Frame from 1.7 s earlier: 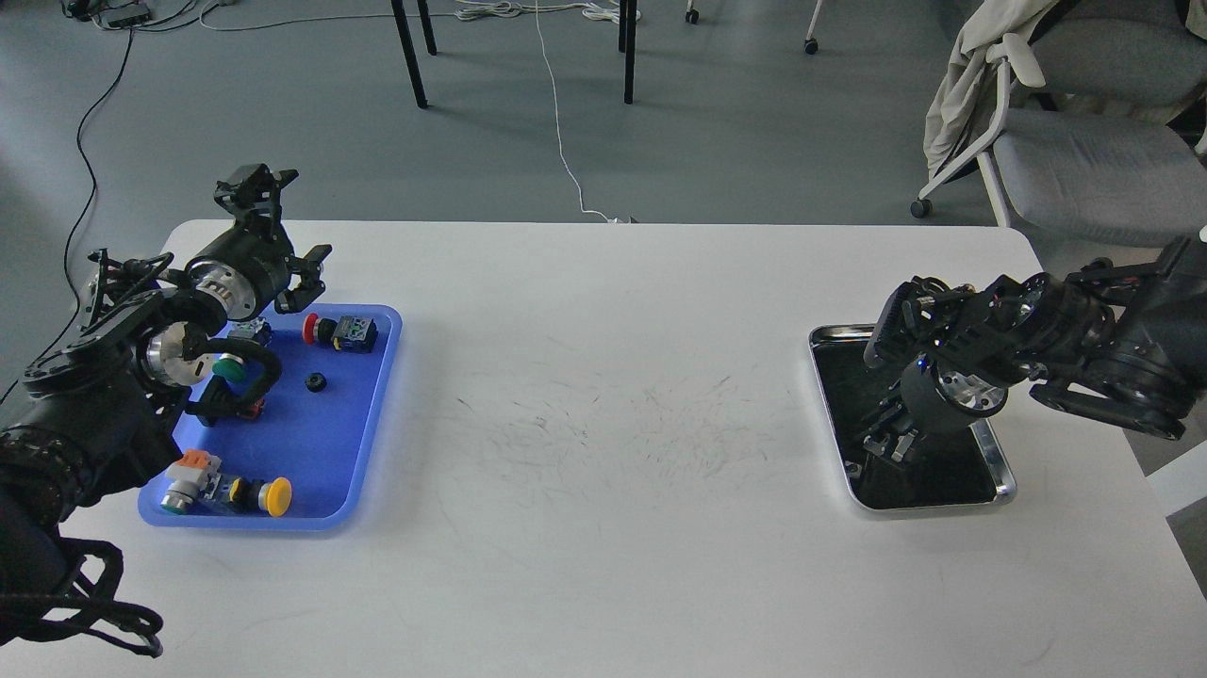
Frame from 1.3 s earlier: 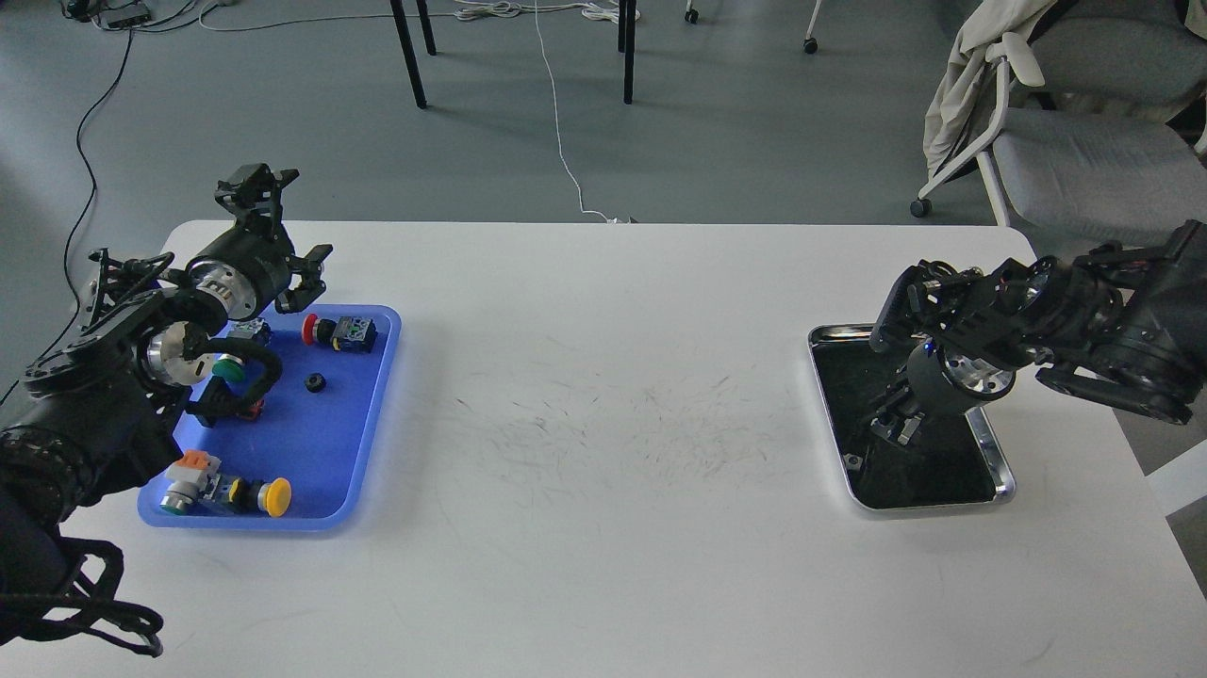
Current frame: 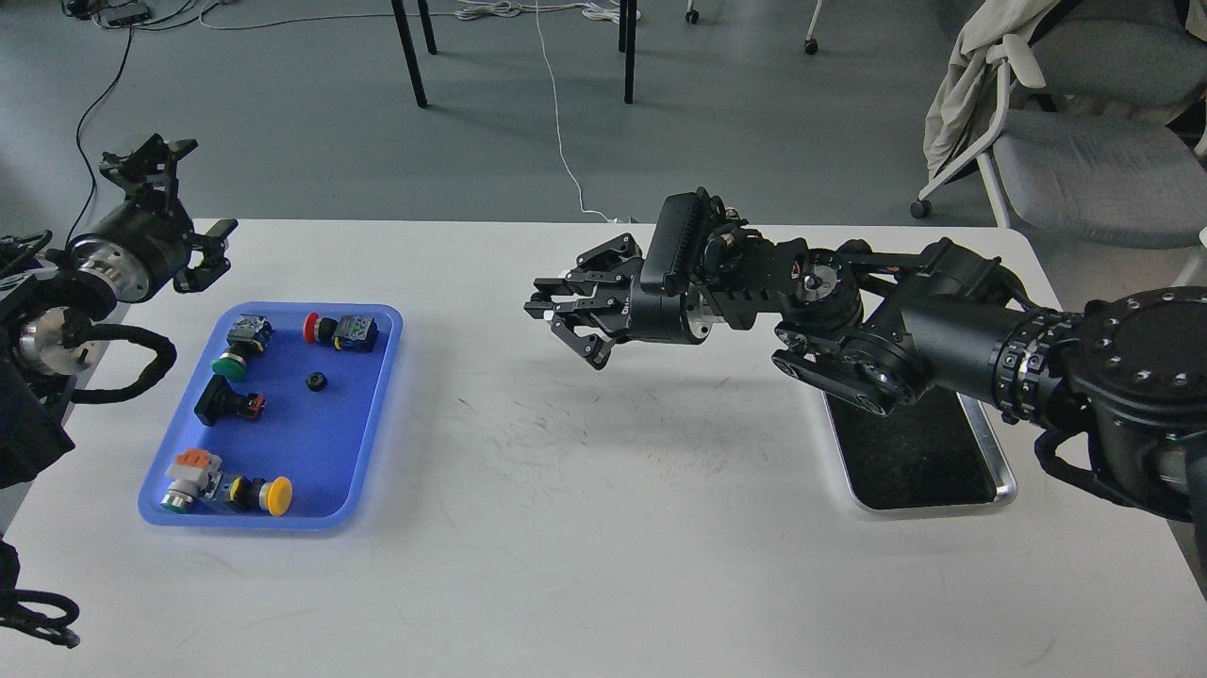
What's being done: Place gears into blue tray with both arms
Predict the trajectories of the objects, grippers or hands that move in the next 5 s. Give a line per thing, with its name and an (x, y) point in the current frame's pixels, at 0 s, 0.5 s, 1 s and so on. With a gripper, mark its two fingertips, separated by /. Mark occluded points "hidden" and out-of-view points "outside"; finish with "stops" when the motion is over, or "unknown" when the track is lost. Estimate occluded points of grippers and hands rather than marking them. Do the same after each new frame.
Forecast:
small black gear: (534, 307) (562, 342) (590, 377) (579, 401) stops
robot's left gripper: (187, 149)/(229, 221) (129, 128)/(188, 199) (156, 115)/(224, 182) (197, 113)/(263, 180) (201, 111)/(267, 177) (191, 109)/(257, 176) (243, 92)/(303, 164) (335, 91)/(377, 169) (434, 122)/(451, 202) (523, 158)/(499, 204) (562, 301)/(523, 299)
robot's right gripper: (537, 303)/(537, 302) (578, 346)/(579, 345) (589, 376)/(590, 375) (580, 400)/(581, 399) (576, 412)/(584, 387) (560, 385)/(581, 335) (558, 154)/(614, 124) (664, 8)/(719, 28) outside/(885, 5) outside/(985, 56) (1061, 19)/(1018, 100)

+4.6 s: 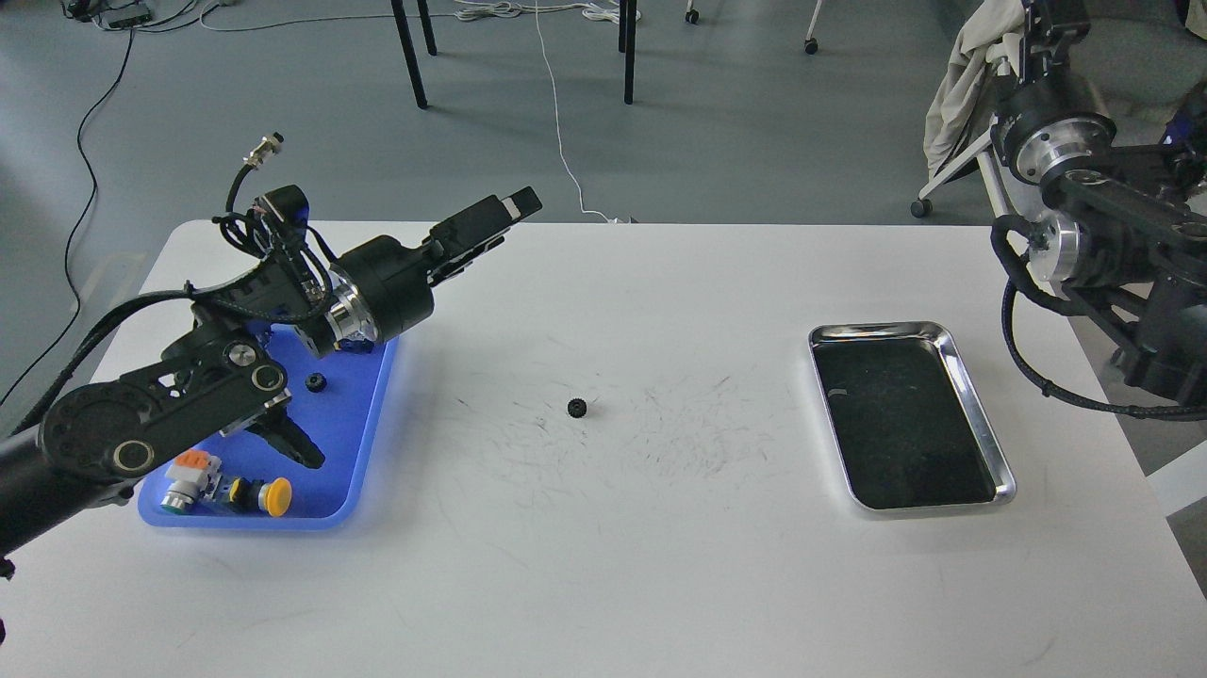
robot's left gripper: (530, 198)/(499, 232) (571, 326)/(528, 313) (561, 362)/(515, 333) (581, 394)/(539, 347) (609, 408)/(569, 359) (611, 425)/(576, 377) (594, 427)/(565, 388) (590, 433)/(567, 400) (583, 419)/(567, 398) (597, 419)/(586, 403) (588, 411)/(582, 403)
robot's right gripper: outside/(1002, 72) (1075, 28)/(1026, 108) (1098, 63)/(1034, 139) (1069, 69)/(1008, 144) (1053, 110)/(985, 177) (1040, 137)/(974, 200) stops

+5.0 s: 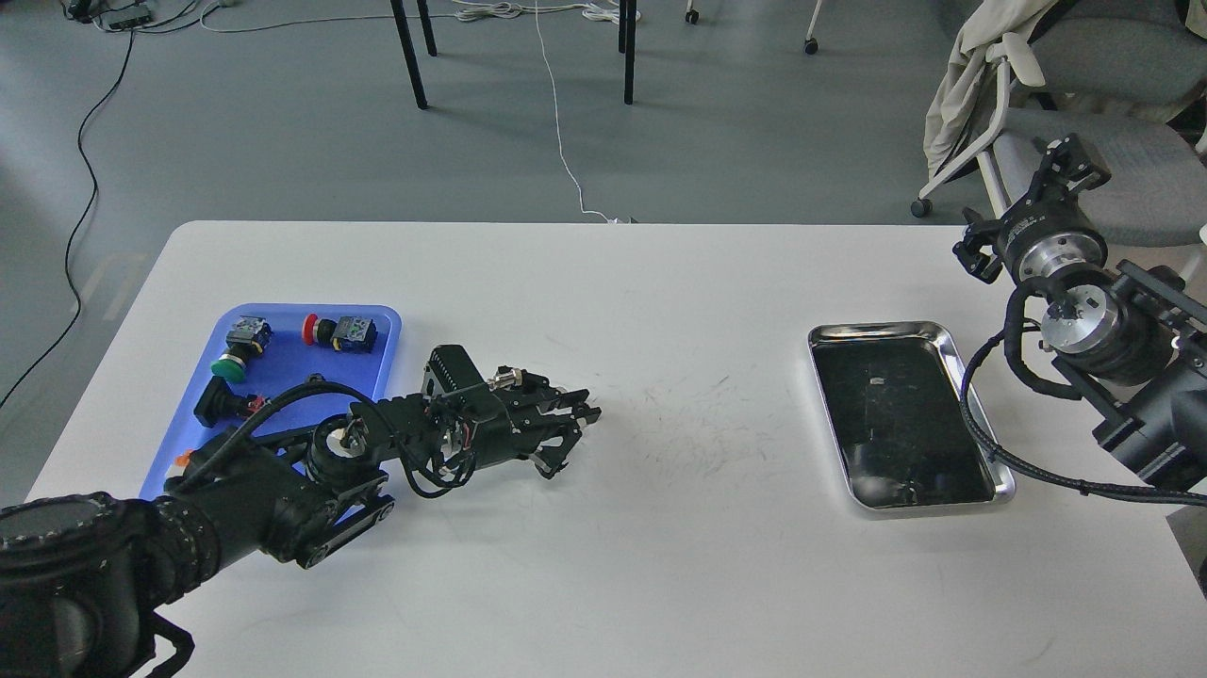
small black gear: (581, 407) (528, 363) (397, 339) (318, 371) (306, 397) (296, 416) stops
robot's left gripper: (590, 413)/(584, 404) (536, 364)/(532, 359) (412, 334)/(408, 328) (315, 396)/(310, 390) (314, 415)/(309, 409) (316, 422)/(293, 395) (297, 386)/(249, 354) (247, 262)/(180, 252) (281, 121)/(241, 157) (270, 58)/(288, 134) (309, 101)/(337, 178)
robot's right gripper: (1037, 141)/(971, 205) (1035, 144)/(970, 207) (1031, 147)/(967, 211) (1028, 149)/(965, 212) (1025, 151)/(963, 215) (1021, 153)/(959, 216) (1015, 153)/(954, 217) (1011, 145)/(952, 211) (1003, 93)/(943, 165) (924, 14)/(866, 95) (890, 113)/(833, 182)

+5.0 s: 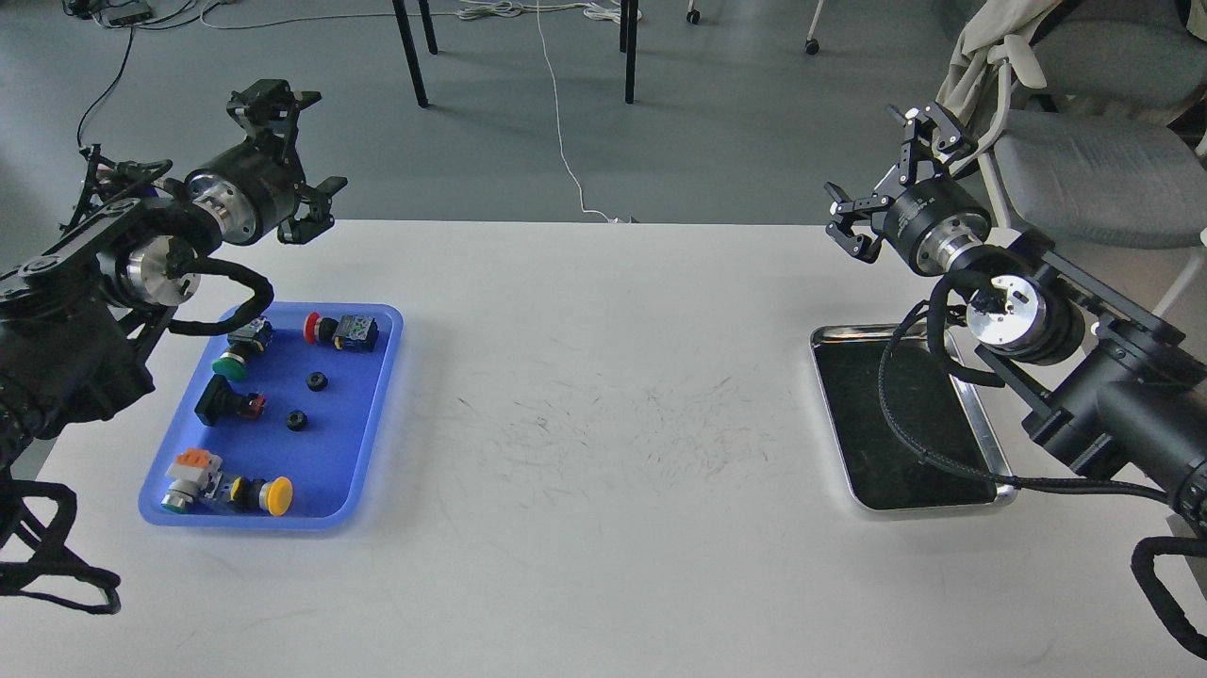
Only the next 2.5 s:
robot's left gripper: (310, 100)/(338, 178) (335, 97)/(364, 179) (317, 110)/(352, 190) (322, 129)/(358, 203) (341, 134)/(378, 207) (322, 114)/(367, 186)
robot's right gripper: (890, 114)/(833, 183) (912, 121)/(849, 186) (908, 139)/(844, 200) (916, 148)/(848, 204) (918, 146)/(848, 200) (918, 138)/(845, 190)

